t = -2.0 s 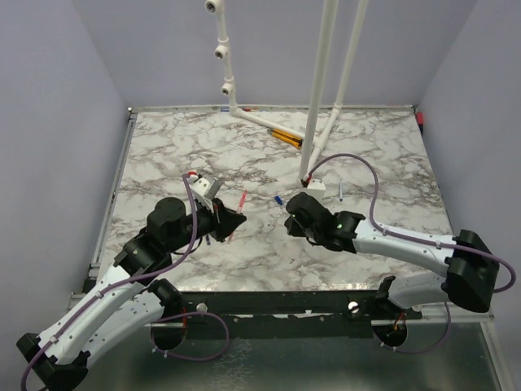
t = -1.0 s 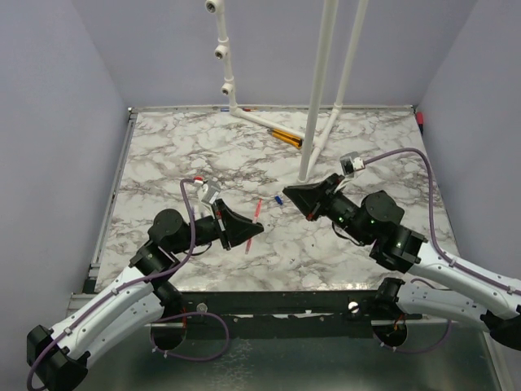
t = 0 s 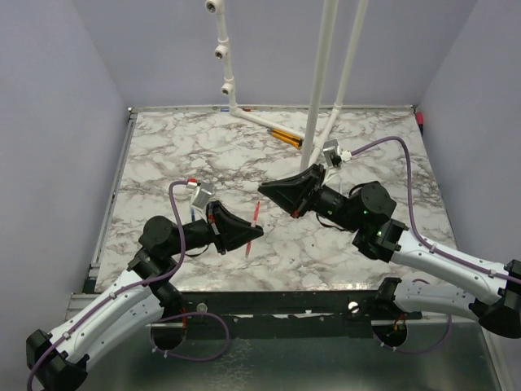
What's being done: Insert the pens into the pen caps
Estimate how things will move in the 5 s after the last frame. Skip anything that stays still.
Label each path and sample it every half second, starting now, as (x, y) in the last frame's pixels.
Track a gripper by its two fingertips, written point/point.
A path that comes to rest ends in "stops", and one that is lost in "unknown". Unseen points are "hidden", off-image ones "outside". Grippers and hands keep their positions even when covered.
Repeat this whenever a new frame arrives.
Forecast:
translucent pen cap: (260, 188) (260, 190) (258, 192) (257, 195) (259, 198) (260, 199) (258, 203) stops
robot's right gripper: (260, 186)/(260, 186) (259, 188)/(259, 188) (257, 191)/(257, 191) (256, 196)/(256, 196) (258, 198)/(258, 198) (259, 198)/(259, 198) (257, 209)/(260, 202) (264, 198)/(270, 187) (252, 194)/(257, 188) (251, 197)/(255, 191) (251, 197)/(251, 196)

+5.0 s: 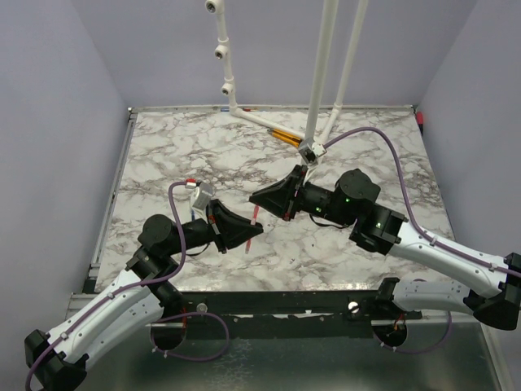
red pen: (252, 226) (252, 226) (256, 226) (256, 227) (255, 228) (255, 228) (253, 229) (253, 223) (248, 215) (236, 211) (230, 221)
translucent pen cap: (257, 203) (258, 204) (264, 204) (264, 204) (264, 205) (264, 205) (261, 206) (260, 199) (253, 193) hidden hidden
robot's left gripper: (262, 225)/(263, 227) (262, 226)/(262, 227) (264, 227)/(265, 228) (264, 227)/(265, 229) (264, 228)/(264, 229) (263, 228)/(264, 229) (262, 229)/(263, 230) (262, 224)/(262, 225) (255, 214)/(257, 215) (238, 207)/(239, 208) (226, 218)/(228, 218)
robot's right gripper: (251, 197)/(251, 196) (252, 199)/(252, 199) (258, 201)/(258, 201) (257, 203)/(257, 203) (256, 204)/(256, 204) (256, 201)/(256, 201) (255, 203)/(257, 201) (265, 185)/(273, 180) (284, 189)/(302, 182) (285, 227)/(304, 220) (283, 237)/(301, 230)

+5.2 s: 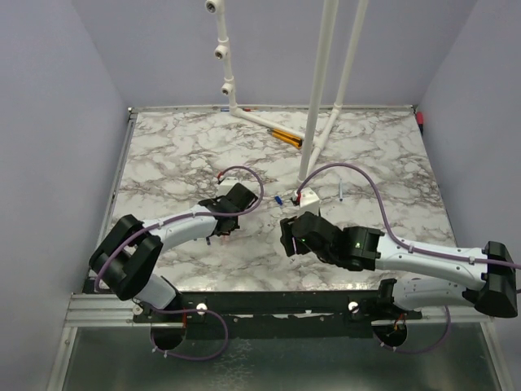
white pen: (340, 190) (340, 190) hidden hidden (340, 190) (340, 190) (340, 190) (339, 190) (342, 194) (336, 197) (325, 202)
robot's left gripper: (225, 222)/(226, 222) (222, 223)/(226, 223) (223, 211)/(234, 211) (225, 198)/(237, 199) (226, 208)/(239, 211) (224, 205)/(237, 208) (223, 205)/(237, 208) (223, 205)/(237, 208) (223, 206)/(238, 209) (230, 204)/(247, 210) (250, 209)/(265, 217)
robot's right gripper: (282, 238)/(300, 231) (284, 239)/(303, 232) (298, 214)/(318, 211) (327, 193)/(347, 195) (338, 182)/(352, 185) (339, 176)/(350, 178) (339, 184)/(346, 185) (342, 184)/(342, 184) (344, 188)/(344, 188) (337, 190)/(337, 190) (326, 192)/(326, 192)

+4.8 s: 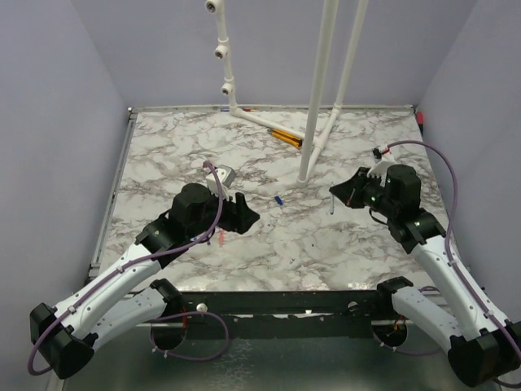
white pen: (332, 200) (313, 207) (283, 217) (265, 213) (254, 211) (253, 211) (253, 211) (252, 211) (239, 207) (230, 204) (229, 204)
robot's left gripper: (243, 208)/(259, 215) (259, 209)/(271, 218) (265, 213)/(273, 223) (268, 213)/(272, 222) (268, 215)/(269, 219) (267, 216)/(268, 219) (267, 216)/(267, 216) (264, 214)/(264, 214) (250, 210)/(250, 210) (238, 209)/(239, 209) (236, 209)/(237, 209)
robot's right gripper: (332, 189)/(332, 189) (312, 195)/(312, 195) (281, 206)/(281, 206) (263, 201)/(263, 201) (253, 200)/(253, 200) (252, 199)/(252, 199) (252, 202)/(252, 202) (254, 203)/(258, 198) (263, 190)/(278, 186) (272, 190)/(286, 185) (272, 193)/(285, 189)

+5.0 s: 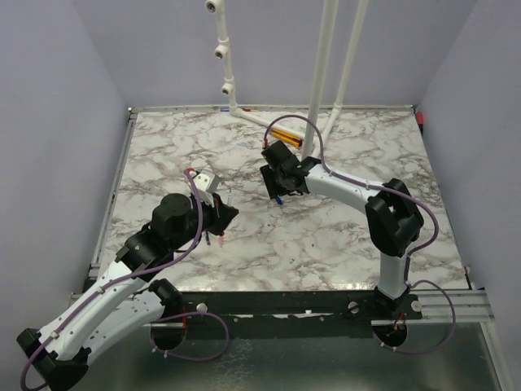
white pen: (229, 204) (229, 204) (229, 204) (229, 205) (232, 207) (247, 214) (257, 218) stops
blue pen cap: (278, 200) (278, 200) (278, 200) (279, 200) (282, 194) (278, 202) (269, 206) (261, 204) (258, 202) (256, 204) (255, 206)
robot's left gripper: (236, 209)/(237, 209) (236, 210)/(237, 210) (237, 210)/(237, 211) (237, 211)/(237, 211) (240, 212)/(240, 213) (259, 221)/(259, 221) (270, 227)/(270, 227) (270, 230)/(270, 230) stops
robot's right gripper: (272, 193)/(285, 189) (274, 195)/(284, 192) (275, 199)/(282, 196) (278, 197)/(278, 197) (280, 189)/(281, 189) (278, 196)/(278, 195) (268, 200)/(268, 200) (258, 196)/(258, 196) (257, 195)/(257, 194) (255, 196)/(255, 196) (254, 199)/(254, 198)

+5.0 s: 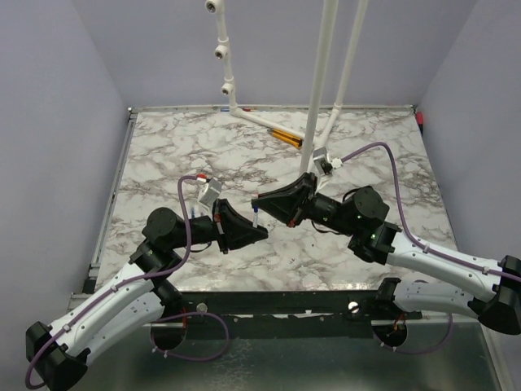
blue pen cap: (255, 206) (255, 209) (255, 211) (257, 213) (259, 219) (260, 220) (258, 209) (250, 206) (241, 205) hidden hidden
robot's left gripper: (268, 232)/(268, 232) (267, 232)/(267, 232) (267, 232)/(267, 232) (268, 234)/(268, 234) (269, 239)/(269, 240) (270, 241)/(270, 242) (268, 230)/(268, 231) (259, 224)/(260, 224) (243, 228)/(243, 228) (238, 231)/(238, 231) (233, 232)/(239, 232)
robot's right gripper: (254, 199)/(254, 198) (253, 203)/(253, 203) (254, 205)/(254, 205) (256, 208)/(256, 208) (258, 215)/(258, 215) (259, 216)/(259, 216) (257, 215)/(264, 208) (272, 205)/(288, 198) (274, 220)/(290, 213) (278, 232)/(294, 225) (281, 239)/(298, 232)

